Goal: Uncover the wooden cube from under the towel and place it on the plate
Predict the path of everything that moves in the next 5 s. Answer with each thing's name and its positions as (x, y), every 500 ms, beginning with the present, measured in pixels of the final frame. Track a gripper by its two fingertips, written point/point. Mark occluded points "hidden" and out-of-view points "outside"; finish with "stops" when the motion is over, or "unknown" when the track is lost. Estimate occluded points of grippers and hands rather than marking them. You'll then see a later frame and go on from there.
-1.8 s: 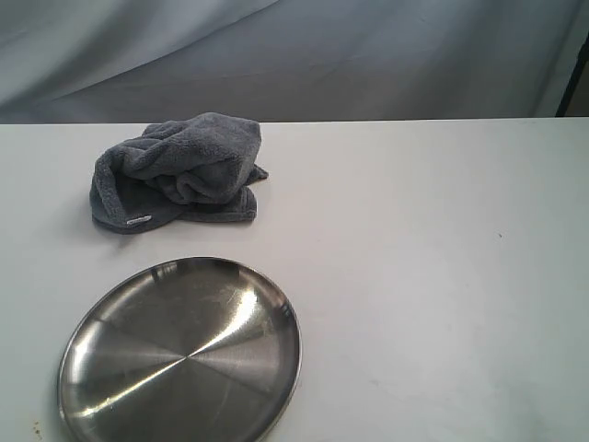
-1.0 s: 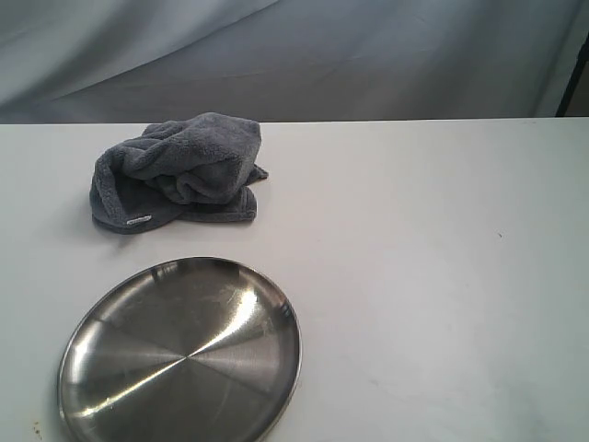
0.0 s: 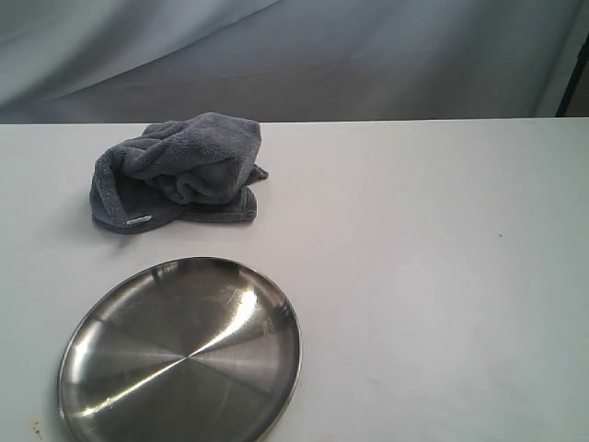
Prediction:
robot's right gripper: outside (370, 64)/(370, 64) (188, 130)/(188, 130) (190, 173)/(190, 173) (194, 119)/(194, 119) (260, 118)/(260, 118) (144, 151)/(144, 151) (203, 86)/(203, 86) (183, 141)/(183, 141) (161, 85)/(161, 85) (165, 88)/(165, 88)

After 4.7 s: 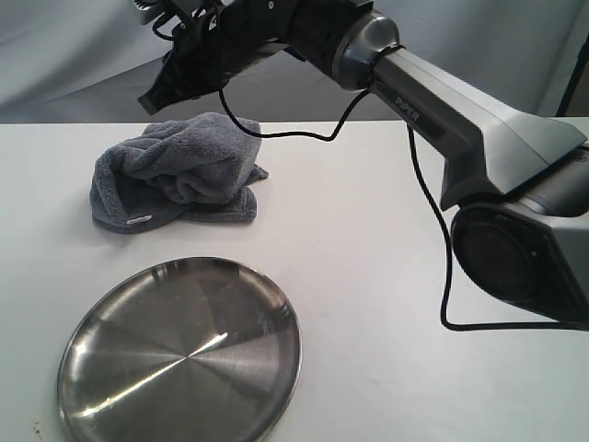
grey towel: (178, 174) (178, 175) (178, 175) (180, 177) (190, 183) (200, 189) (211, 192) (225, 180) (238, 168) (243, 158) (234, 147)
robot's right gripper: (165, 86)/(165, 86) (164, 91)/(168, 88) (169, 139)/(215, 86) (189, 181)/(227, 129) (206, 165)/(222, 143) (224, 154)/(226, 151) (263, 107)/(264, 105) (271, 72)/(273, 69) (266, 42)/(268, 39) (245, 42)/(247, 40) (239, 4)/(242, 1)

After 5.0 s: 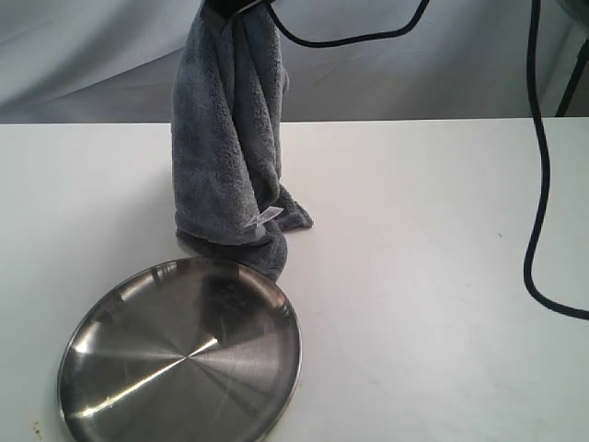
grey towel: (234, 147) (234, 147) (253, 147) (271, 147) (292, 143) (318, 136) (344, 129) (361, 165) (358, 212) (358, 217) (365, 221)
wooden cube: hidden hidden (223, 154) (230, 157) stops
robot's right gripper: (239, 4)/(242, 1) (247, 1)/outside outside outside outside outside outside (387, 54)/(389, 52) (391, 161)/(393, 159) (383, 186)/(385, 184) (371, 236)/(418, 197)

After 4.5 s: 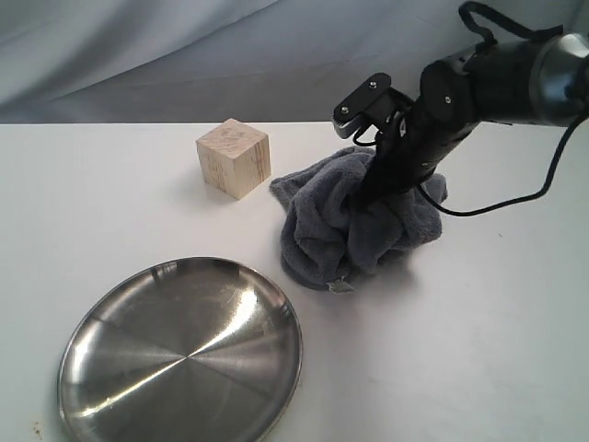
grey towel: (358, 217) (365, 221) (373, 225) (377, 227) stops
robot's right gripper: (383, 186)/(385, 184) (371, 236)/(418, 197) (422, 242)/(467, 185) (406, 225)/(462, 173) (324, 206)/(368, 155) (284, 95)/(348, 44) (282, 89)/(309, 68) (196, 65)/(196, 65) (229, 103)/(231, 102) (198, 143)/(251, 109) (191, 155)/(243, 121)

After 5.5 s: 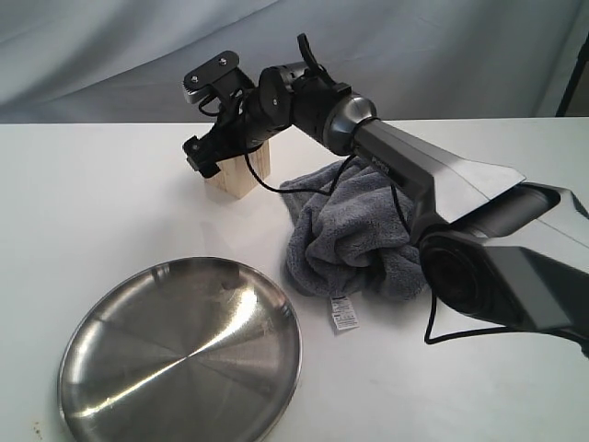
wooden cube: (234, 158) (234, 158) (232, 160) (225, 167) (213, 175) (211, 177) (211, 177) (211, 177) (211, 177) (211, 177) (219, 171)
robot's right gripper: (194, 165)/(245, 129) (194, 163)/(244, 128) (197, 167)/(248, 132) (205, 173)/(239, 148) (177, 185)/(212, 167) (140, 159)/(183, 145) (180, 136)/(233, 124) (154, 148)/(209, 129) (156, 143)/(227, 127) (175, 175)/(240, 155) (188, 176)/(240, 151)

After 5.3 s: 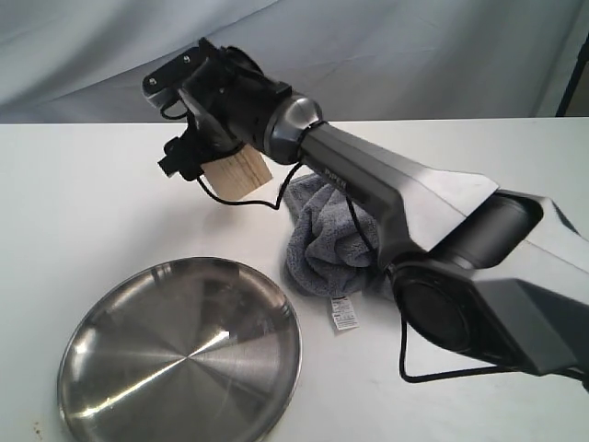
wooden cube: (229, 162) (198, 166) (174, 173) (184, 223) (197, 273) (202, 301) (205, 324) (198, 329) (188, 329) (191, 333) (212, 342)
robot's right gripper: (192, 162)/(241, 129) (172, 177)/(215, 131) (137, 180)/(178, 131) (151, 232)/(191, 185) (158, 279)/(198, 232) (147, 316)/(184, 261) (155, 344)/(190, 285) (147, 347)/(183, 289) (131, 338)/(170, 282) (141, 350)/(182, 287) (130, 324)/(172, 259)

